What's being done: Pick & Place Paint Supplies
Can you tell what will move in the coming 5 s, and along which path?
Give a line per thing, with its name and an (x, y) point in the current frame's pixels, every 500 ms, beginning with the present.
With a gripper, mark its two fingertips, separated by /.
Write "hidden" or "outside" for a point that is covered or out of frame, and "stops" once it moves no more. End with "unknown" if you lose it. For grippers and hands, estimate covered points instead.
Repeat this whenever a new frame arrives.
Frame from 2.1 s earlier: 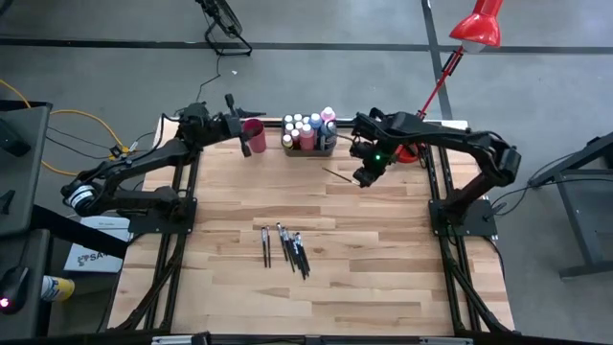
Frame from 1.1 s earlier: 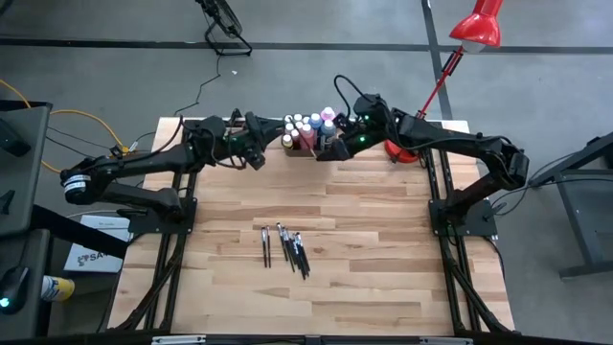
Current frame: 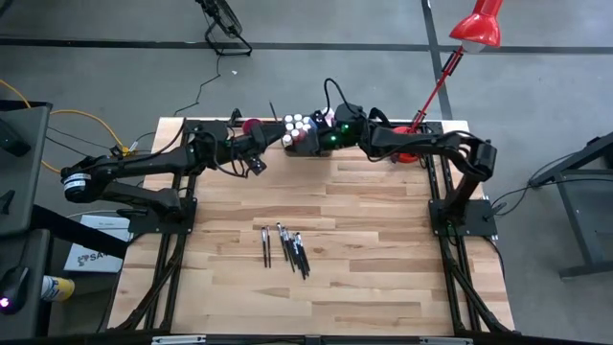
thin black paintbrush: (278, 124) (276, 120) (276, 121) (273, 120) (261, 120) (252, 124) hidden hidden hidden hidden hidden
robot's left gripper: (286, 129)/(283, 133) (286, 132)/(283, 135) (285, 134)/(284, 135) (283, 133)/(283, 133) (273, 116)/(273, 117) (257, 102)/(257, 102) (250, 110)/(252, 111) (247, 105)/(253, 111) (245, 104)/(257, 114) (253, 98)/(262, 114) (255, 119)/(259, 135)
robot's right gripper: (286, 147)/(286, 147) (284, 145)/(284, 145) (284, 145)/(284, 145) (288, 154)/(288, 155) (298, 142)/(296, 144) (299, 138)/(298, 139) (299, 139)/(298, 139) (299, 139)/(298, 140) (298, 138)/(298, 139) (307, 156)/(308, 154) (329, 201)/(336, 199)

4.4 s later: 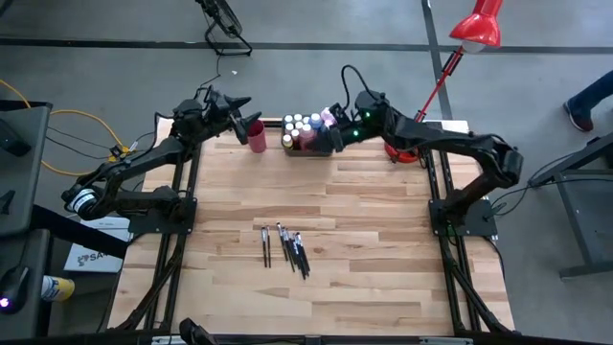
robot's left gripper: (251, 98)/(261, 112) (258, 114)/(262, 131) (242, 146)/(245, 157) (250, 186)/(252, 193) (253, 216)/(258, 221) (253, 224)/(259, 228) (258, 222)/(264, 225) (260, 226)/(266, 229) (259, 226)/(266, 231) (260, 228)/(264, 231) (263, 231)/(263, 231)
robot's right gripper: (304, 145)/(305, 144) (322, 198)/(328, 196) (352, 208)/(358, 204) (363, 213)/(368, 210) (367, 213)/(371, 209) stops

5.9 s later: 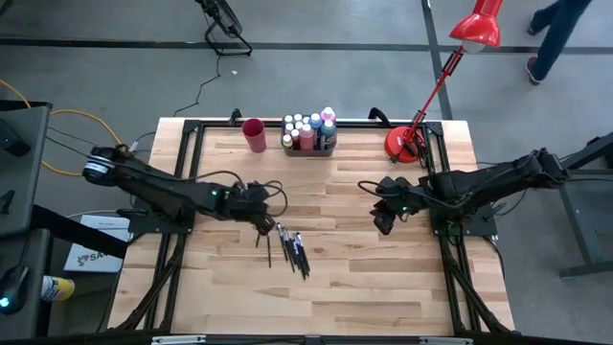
black paintbrush: (260, 229) (262, 196) (268, 166) (262, 130) (257, 118) (257, 115) (253, 113) (252, 116) (253, 122) hidden hidden
robot's left gripper: (269, 206)/(269, 206) (269, 172)/(269, 172) (274, 143)/(274, 143) (264, 109)/(264, 109) (258, 97)/(258, 97) (260, 94)/(260, 94) (257, 91)/(257, 91) (255, 97)/(255, 97) (254, 106)/(254, 107) (256, 107)/(262, 113) (255, 140)/(259, 145)
robot's right gripper: (369, 213)/(373, 208) (368, 217)/(369, 212) (379, 200)/(378, 195) (383, 189)/(381, 184) (383, 184)/(381, 180) (383, 179)/(382, 175) (382, 184)/(381, 179) stops

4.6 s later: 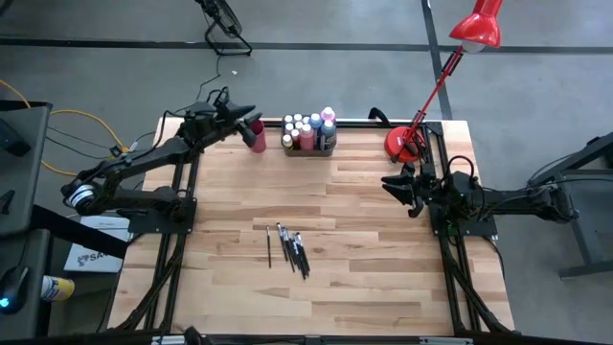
black paintbrush: (269, 247) (269, 247) (269, 247) (269, 247) (269, 247) (269, 247) (269, 247) (269, 247) (268, 247) (260, 246) (257, 235)
robot's left gripper: (257, 108)/(263, 114) (255, 149)/(260, 153) (263, 192)/(267, 196) (269, 208)/(272, 213) (277, 217)/(282, 221) (259, 222)/(272, 228) (263, 227)/(273, 231) (262, 225)/(271, 228) (264, 227)/(268, 229) (266, 228)/(266, 228) (266, 218)/(266, 218)

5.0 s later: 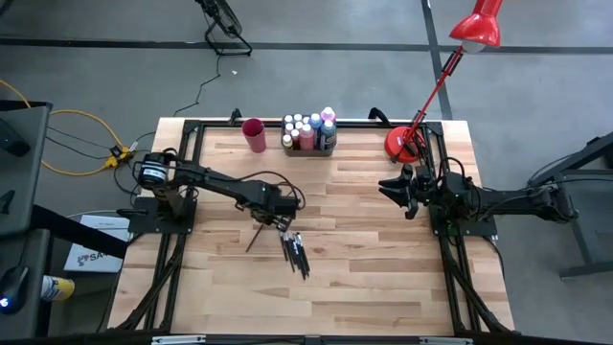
black paintbrush: (257, 235) hidden hidden hidden (251, 120) hidden hidden hidden hidden hidden hidden
robot's left gripper: (266, 218)/(266, 218) (269, 212)/(269, 212) (262, 160)/(262, 160) (234, 115)/(234, 115) (252, 97)/(252, 97) (255, 103)/(255, 103) (254, 103)/(260, 106) (268, 143)/(273, 149) (271, 192)/(277, 196) (275, 217)/(282, 219) (271, 221)/(278, 223)

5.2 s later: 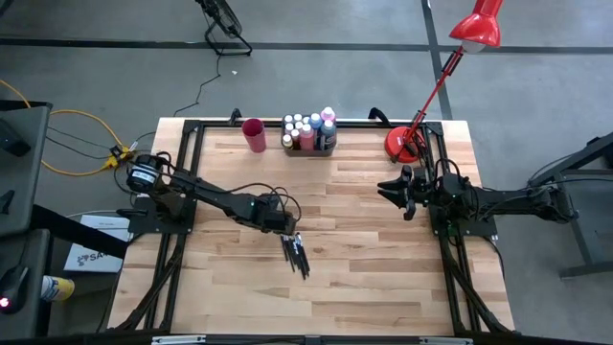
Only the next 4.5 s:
black paintbrush: (283, 241) (284, 241) (272, 242) hidden hidden hidden (255, 126) (255, 125) hidden hidden
robot's left gripper: (273, 223)/(280, 224) (275, 222)/(282, 223) (279, 223)/(279, 223) (281, 210)/(281, 210) (266, 148)/(266, 148) (245, 121)/(245, 121) (259, 104)/(259, 104) (269, 100)/(269, 100) (263, 107)/(263, 107) (255, 107)/(261, 112)

